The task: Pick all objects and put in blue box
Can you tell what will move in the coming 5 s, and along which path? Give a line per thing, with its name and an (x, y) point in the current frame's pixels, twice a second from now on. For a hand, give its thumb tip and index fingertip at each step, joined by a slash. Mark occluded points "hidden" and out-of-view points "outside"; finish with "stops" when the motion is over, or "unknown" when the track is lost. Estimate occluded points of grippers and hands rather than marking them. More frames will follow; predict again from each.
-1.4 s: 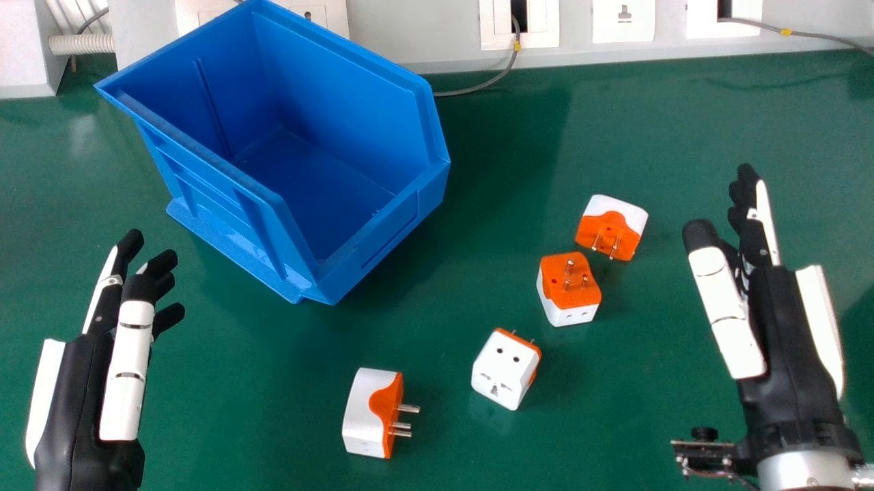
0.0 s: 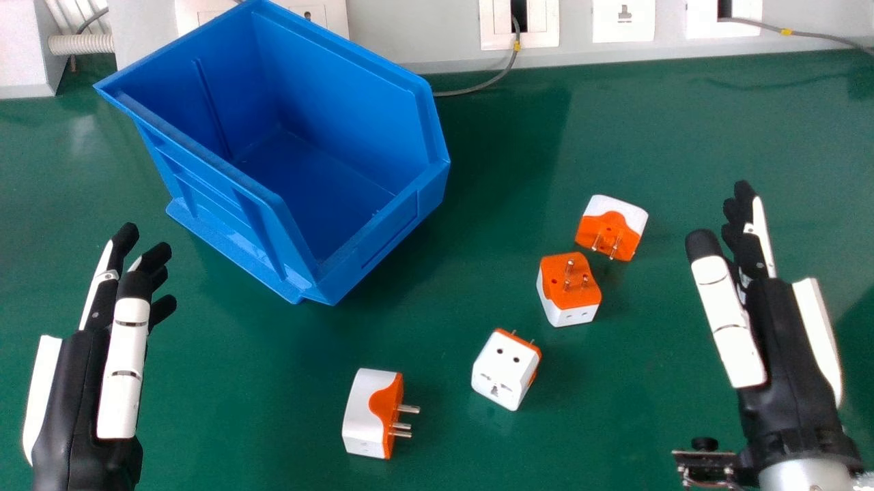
right robot hand: (699, 239)/(743, 188) (657, 276)/(708, 214) (614, 313)/(672, 240) (580, 348)/(639, 266) (538, 384)/(594, 289) (499, 414)/(555, 306) (480, 425)/(539, 316) (463, 430)/(526, 323) (453, 424)/(520, 314) (456, 409)/(526, 299) (462, 417)/(533, 314)

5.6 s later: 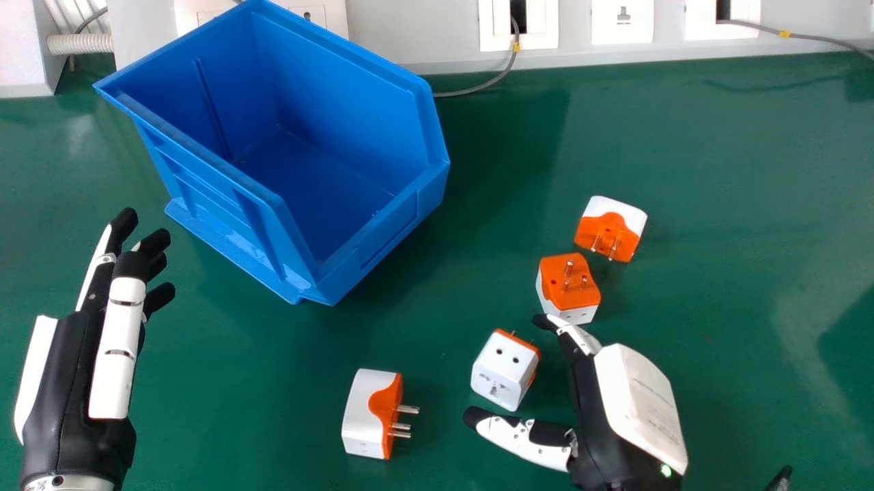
white and orange plug adapter: (505, 368) (505, 368) (505, 368) (503, 367) (503, 367) (503, 367) (503, 367) (503, 367) (501, 367) (494, 366) (486, 368)
left robot hand: (162, 236)/(130, 215) (168, 236)/(132, 214) (168, 235)/(132, 214) (168, 233)/(132, 211) (169, 228)/(134, 206) (170, 224)/(134, 202) (172, 220)/(137, 199) (173, 217)/(139, 196) (174, 214)/(139, 193) (175, 214)/(140, 192) (179, 206)/(143, 183)
right robot hand: (471, 416)/(538, 319) (467, 417)/(531, 319) (470, 415)/(530, 316) (470, 401)/(533, 304) (471, 398)/(532, 299) (468, 409)/(525, 306) (466, 414)/(520, 311) (468, 408)/(517, 307) (470, 406)/(512, 311) (466, 406)/(498, 322) (463, 404)/(486, 325)

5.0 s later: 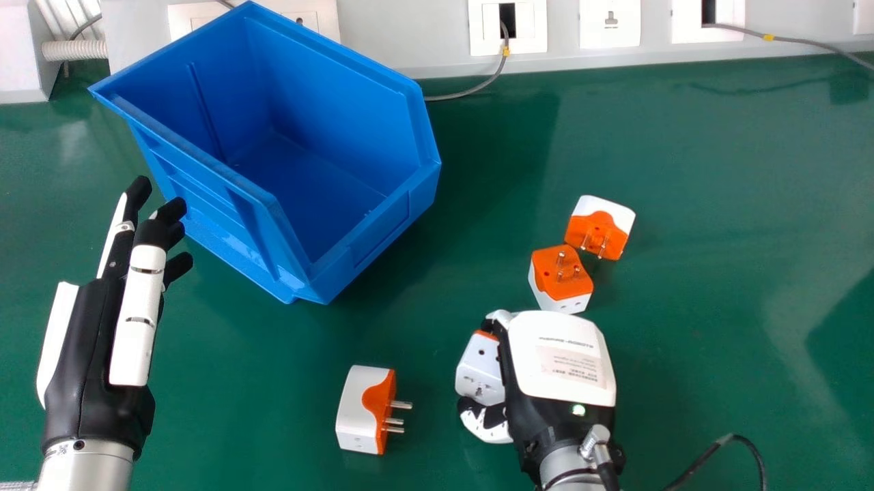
white and orange plug adapter: (486, 368) (483, 364) (486, 361) (492, 357) (498, 360) (504, 360) (501, 334) (501, 306) (482, 252) (449, 209) (438, 169)
right robot hand: (463, 404)/(486, 325) (462, 400)/(478, 322) (466, 394)/(479, 318) (468, 398)/(488, 318) (474, 396)/(497, 320) (476, 396)/(503, 319) (470, 371)/(496, 292) (468, 345)/(493, 263) (449, 286)/(478, 207) (419, 245)/(442, 164) (408, 205)/(429, 124)

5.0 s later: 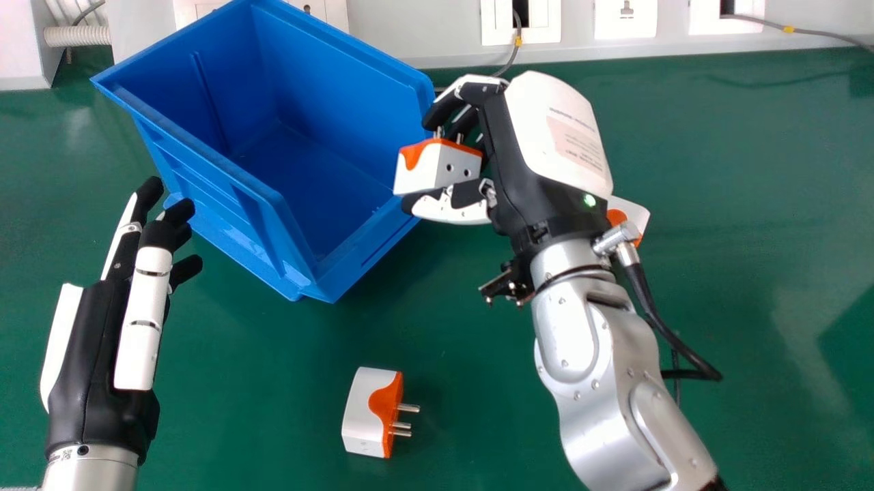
white and orange plug adapter: (438, 169) (418, 149) (385, 140) (354, 134) (337, 137) (329, 146) (327, 155) (325, 162) (320, 158) (297, 146) (279, 136)
left robot hand: (187, 206)/(156, 184) (203, 211)/(175, 188) (217, 213)/(188, 188) (215, 211)/(187, 188) (204, 210)/(174, 187) (193, 214)/(159, 193) (173, 222)/(136, 202) (159, 227)/(119, 208) (166, 225)/(128, 205) (169, 226)/(131, 206) (173, 226)/(135, 207)
right robot hand: (408, 205)/(429, 124) (389, 183)/(407, 106) (359, 176)/(370, 100) (333, 167)/(337, 94) (316, 170)/(318, 97) (312, 178)/(312, 106) (312, 188)/(311, 116) (313, 195)/(310, 124) (313, 194)/(309, 117) (315, 191)/(309, 81) (312, 184)/(308, 46)

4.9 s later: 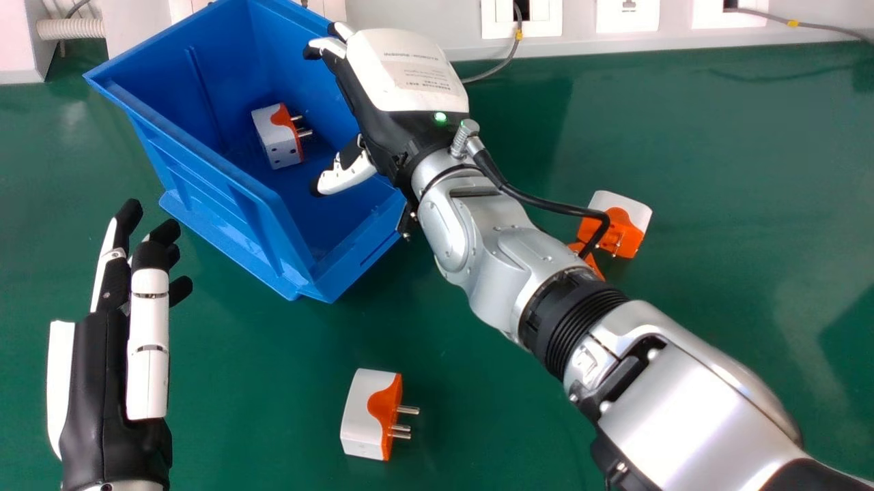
right robot hand: (317, 188)/(310, 52) (292, 169)/(300, 20) (285, 154)/(305, 0) (345, 168)/(359, 0) (400, 199)/(432, 0) (481, 274)/(571, 76) (508, 307)/(616, 133) (523, 320)/(643, 171) (533, 350)/(652, 241) (530, 357)/(639, 261) (524, 357)/(621, 267)

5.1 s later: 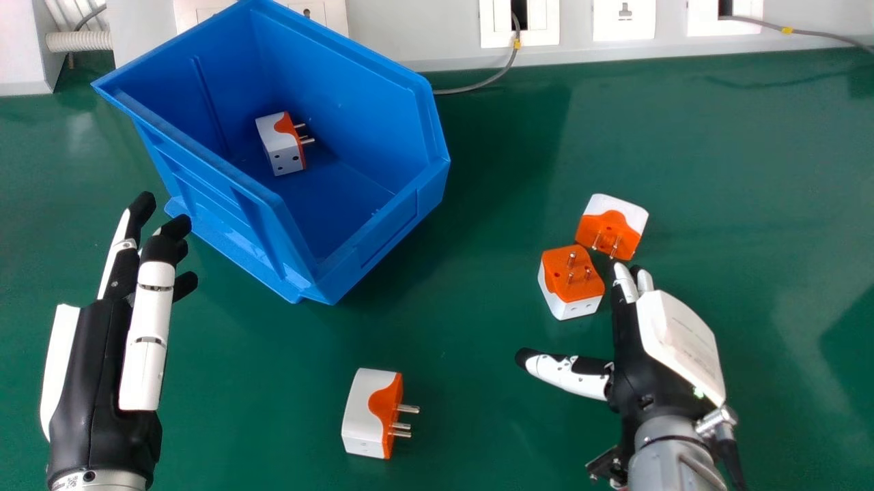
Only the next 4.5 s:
right robot hand: (523, 357)/(617, 269) (520, 342)/(614, 259) (518, 333)/(611, 253) (517, 333)/(607, 252) (518, 328)/(606, 250) (524, 317)/(609, 244) (527, 313)/(608, 242) (524, 315)/(605, 243) (521, 318)/(602, 244) (518, 323)/(597, 247)

